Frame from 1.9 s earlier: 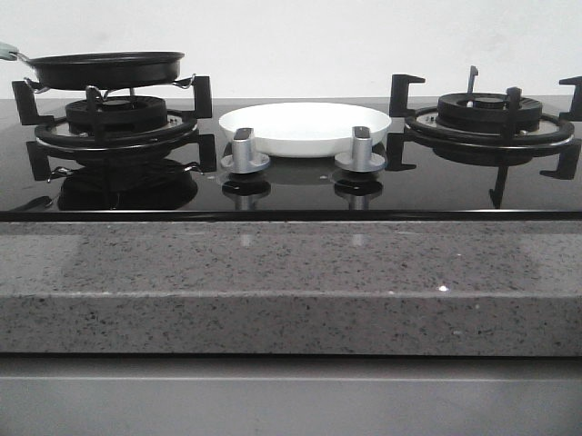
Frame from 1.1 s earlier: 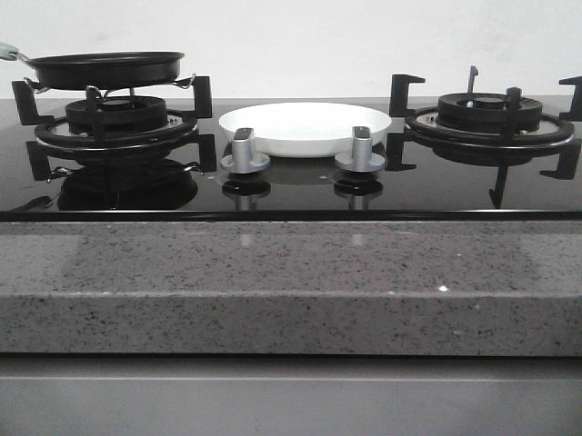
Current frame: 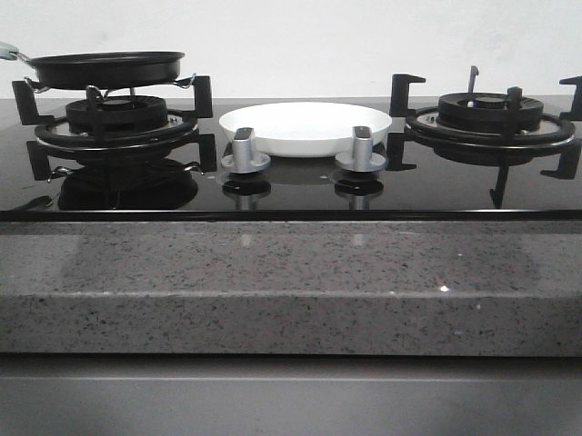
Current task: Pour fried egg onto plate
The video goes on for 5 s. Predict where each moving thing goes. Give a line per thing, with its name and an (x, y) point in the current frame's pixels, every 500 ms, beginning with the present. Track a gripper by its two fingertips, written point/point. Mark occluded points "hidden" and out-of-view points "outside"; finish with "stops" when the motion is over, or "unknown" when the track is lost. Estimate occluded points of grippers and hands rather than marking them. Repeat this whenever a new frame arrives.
white plate: (305, 129) (305, 129) (305, 129) (305, 129) (305, 129) (305, 129) (305, 129) (305, 129) (304, 131) (302, 122) (304, 116)
right gripper: outside outside outside (522, 23)/(538, 45) (429, 63)/(471, 71) (393, 91)/(435, 95) (379, 113)/(412, 116) (372, 126)/(402, 129) (375, 130)/(394, 133) (374, 123)/(385, 126) (383, 111)/(393, 114)

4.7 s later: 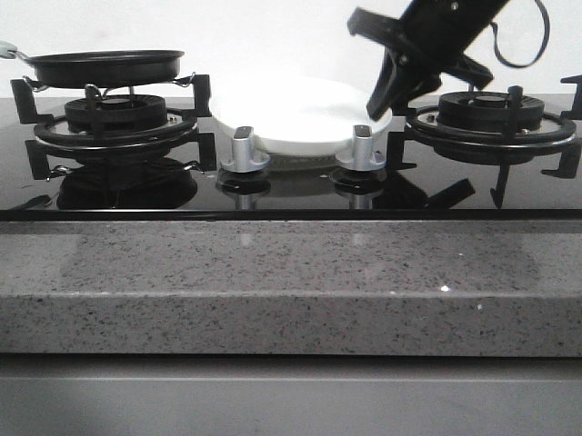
white plate: (300, 115) (306, 116) (312, 116) (313, 119) stops
black frying pan: (104, 69) (104, 69) (104, 69) (104, 69) (104, 69) (104, 69) (104, 69) (104, 68) (107, 64) (111, 46) (140, 4)
fried egg: hidden hidden hidden hidden hidden hidden hidden hidden (104, 65) (106, 47) (132, 3)
left gripper: outside outside outside outside outside outside (8, 20)/(0, 64) (19, 20)/(0, 63) (13, 27)/(2, 49) (17, 11)/(5, 33) outside
right gripper: (374, 117)/(383, 119) (390, 108)/(399, 110) (406, 98)/(416, 102) (407, 101)/(417, 104) (408, 104)/(418, 107) stops

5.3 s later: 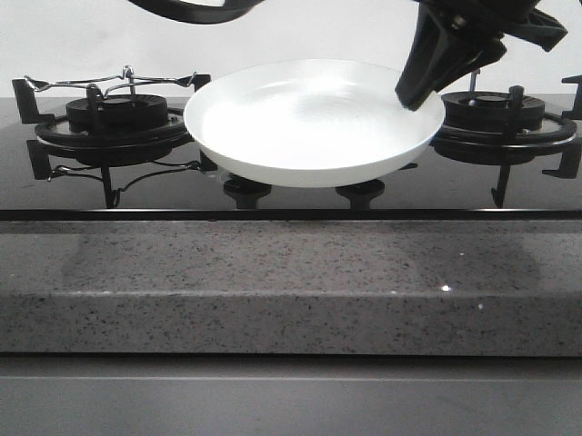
black frying pan: (186, 0) (252, 0) (272, 2) (291, 4) (284, 0) (283, 0) (155, 0) (104, 14) (104, 49) (108, 67) (108, 69)
fried egg: (180, 0) (239, 8) (255, 13) (271, 18) (266, 6) (280, 134) stops
left gripper: outside outside outside outside outside outside outside outside (11, 13)/(0, 35) (5, 19)/(0, 58) outside

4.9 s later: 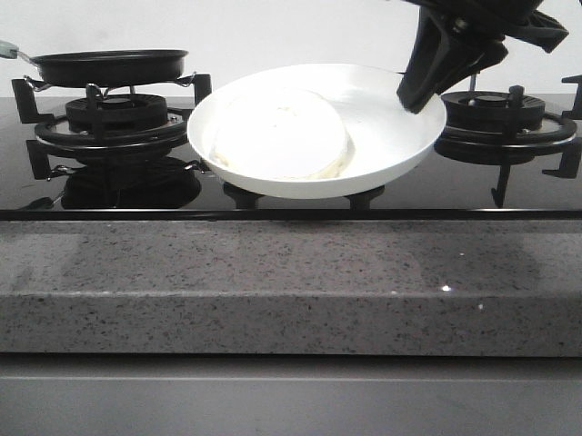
white plate: (317, 131) (317, 131) (317, 131) (317, 129) (308, 65) (303, 63) (312, 108) (314, 125) (314, 131) stops
fried egg: (282, 134) (282, 134) (282, 134) (281, 133) (275, 70) (273, 65) (284, 111) (288, 122) stops
right gripper: (410, 110)/(420, 112) (410, 110)/(420, 112) (410, 110)/(420, 112) (409, 107)/(419, 109) (395, 61)/(405, 64) (382, 70)/(391, 72) (387, 109)/(396, 110) (384, 109)/(399, 114) (392, 58)/(415, 64) outside outside

